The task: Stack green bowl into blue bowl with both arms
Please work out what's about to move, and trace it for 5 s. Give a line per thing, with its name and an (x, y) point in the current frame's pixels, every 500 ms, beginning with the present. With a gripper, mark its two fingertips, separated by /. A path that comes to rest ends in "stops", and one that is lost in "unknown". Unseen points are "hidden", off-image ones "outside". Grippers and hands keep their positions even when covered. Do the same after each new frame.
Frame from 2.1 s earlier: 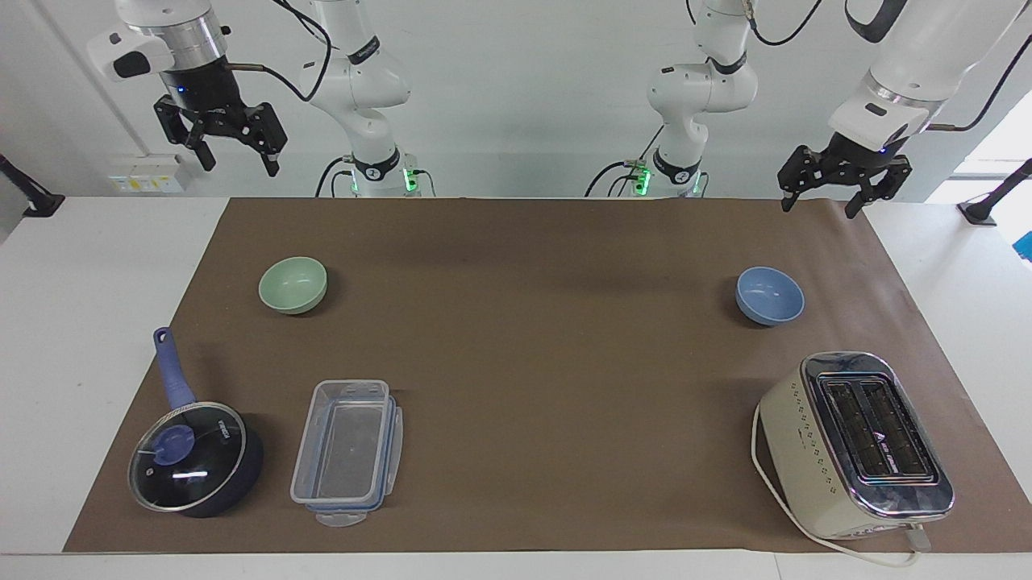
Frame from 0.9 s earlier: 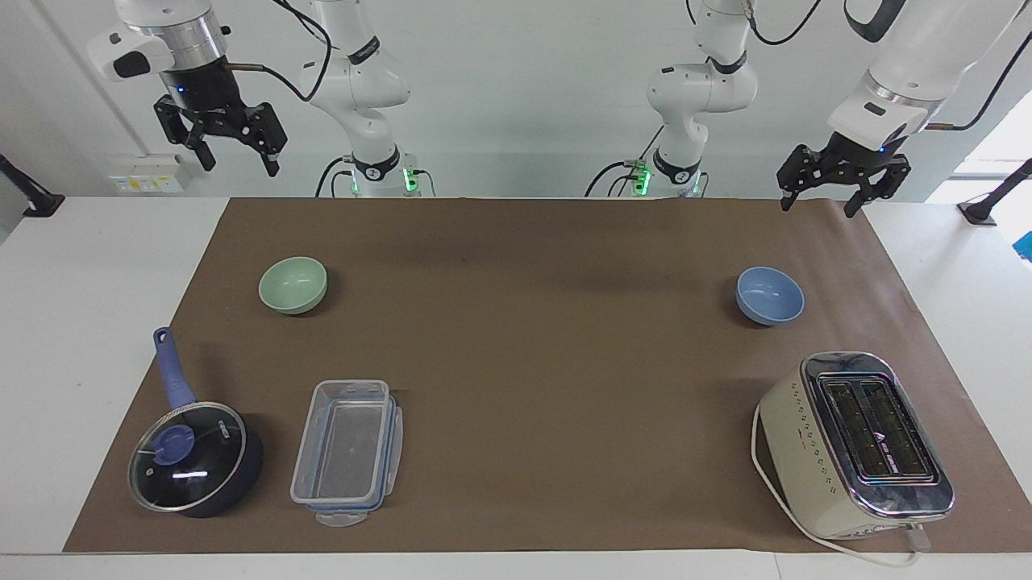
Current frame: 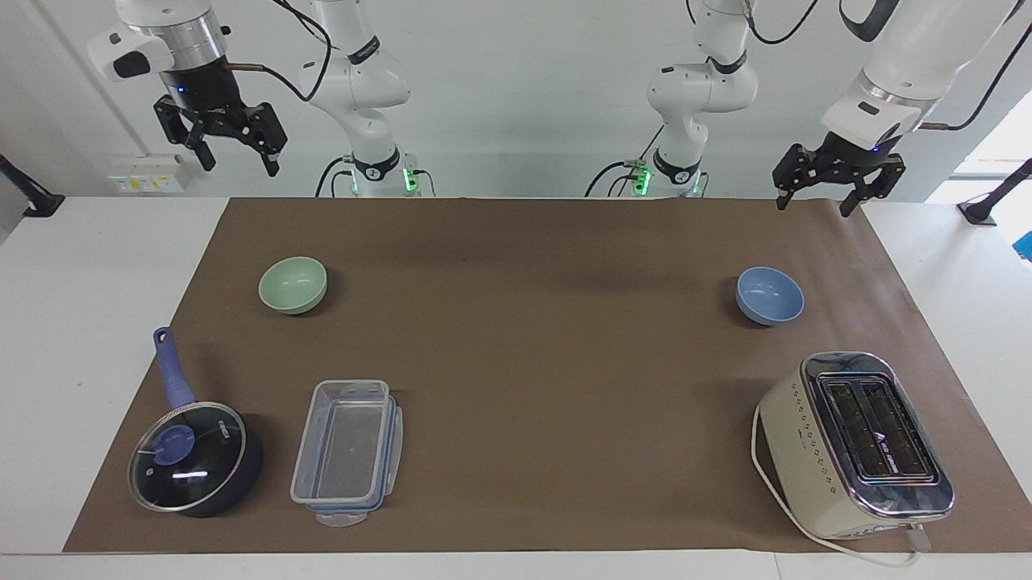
robot's left gripper: (785, 206)/(844, 211) (784, 206)/(842, 211) (783, 206)/(842, 211) (783, 206)/(842, 211) (783, 206)/(842, 211) (783, 206)/(842, 211) (783, 206)/(842, 211) (782, 206)/(841, 211) (779, 204)/(837, 210) (782, 215)/(838, 223) (816, 247)/(868, 253)

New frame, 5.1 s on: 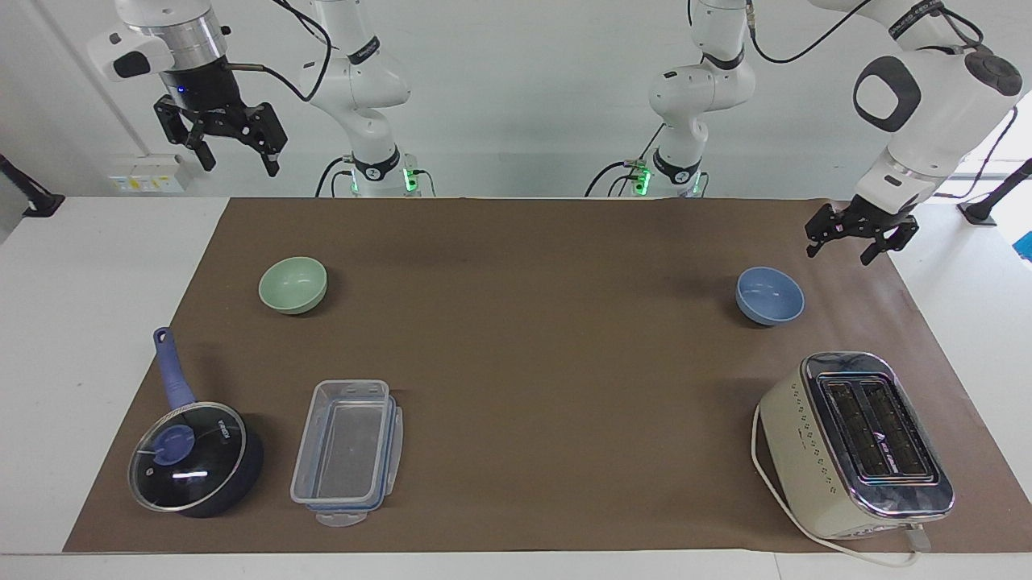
blue bowl: (769, 296) (769, 296) (769, 296) (766, 295) (751, 286) (709, 279) (631, 286) (593, 290) (559, 290) (548, 290) (548, 290)
robot's left gripper: (815, 253)/(866, 259) (804, 284)/(847, 291) (782, 298)/(820, 303) (789, 301)/(794, 301) (788, 295)/(789, 295) (746, 286)/(747, 286) (653, 294)/(654, 295) (580, 293)/(582, 294) (572, 295)/(582, 295) (575, 293)/(617, 297) (680, 250)/(729, 257)
robot's right gripper: (213, 167)/(272, 172) (213, 167)/(272, 172) (213, 167)/(272, 172) (213, 167)/(272, 172) (212, 167)/(272, 172) (213, 165)/(270, 172) (220, 170)/(277, 177) (225, 221)/(278, 223) (234, 263)/(282, 261) (245, 286)/(288, 284) (254, 292)/(289, 291)

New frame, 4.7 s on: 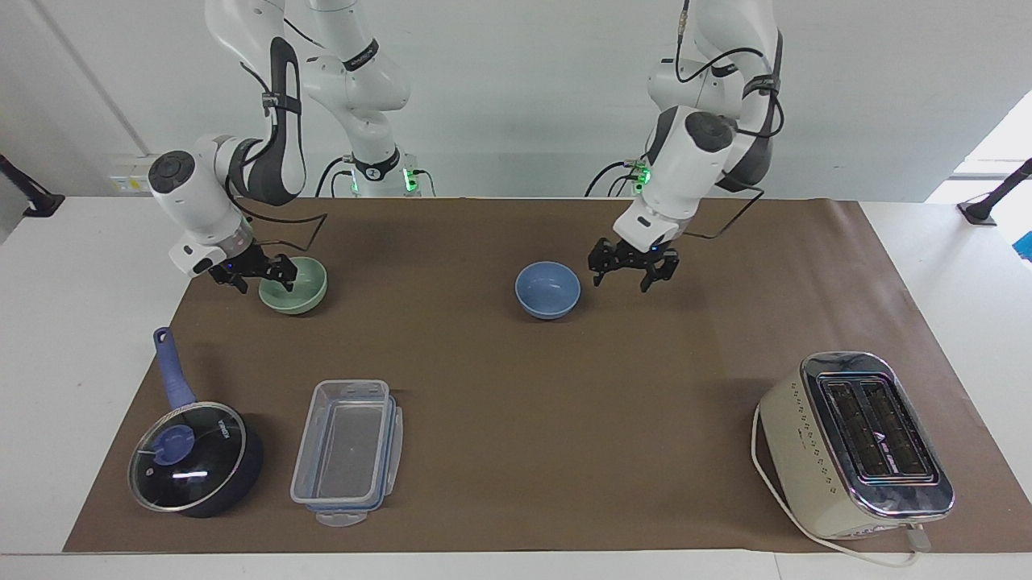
green bowl: (292, 285) (295, 285) (299, 285) (314, 268) (399, 261) (483, 264) (519, 270) (552, 282) stops
robot's left gripper: (601, 284)/(644, 290) (704, 240)/(755, 247) (758, 218)/(815, 226) (754, 219)/(811, 227) (767, 216)/(823, 225) (771, 209)/(829, 217) stops
robot's right gripper: (247, 290)/(289, 288) (260, 293)/(285, 292) (266, 291)/(268, 291) (273, 275)/(275, 275) (360, 269)/(363, 268) (457, 268)/(460, 268) (510, 281)/(513, 281) (519, 282)/(521, 282) (520, 284)/(522, 284) (519, 283)/(521, 283) (509, 282)/(531, 283)

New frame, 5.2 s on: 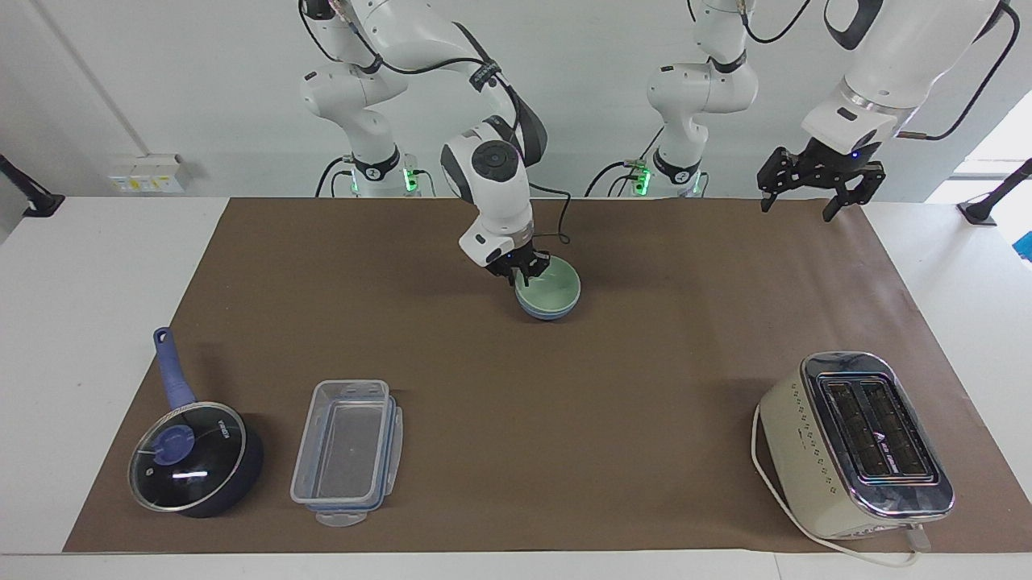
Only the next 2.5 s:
robot's right gripper: (505, 281)/(538, 281) (442, 280)/(490, 281) (379, 251)/(433, 254) (298, 202)/(354, 210) (223, 166)/(277, 179) (200, 173)/(258, 181)

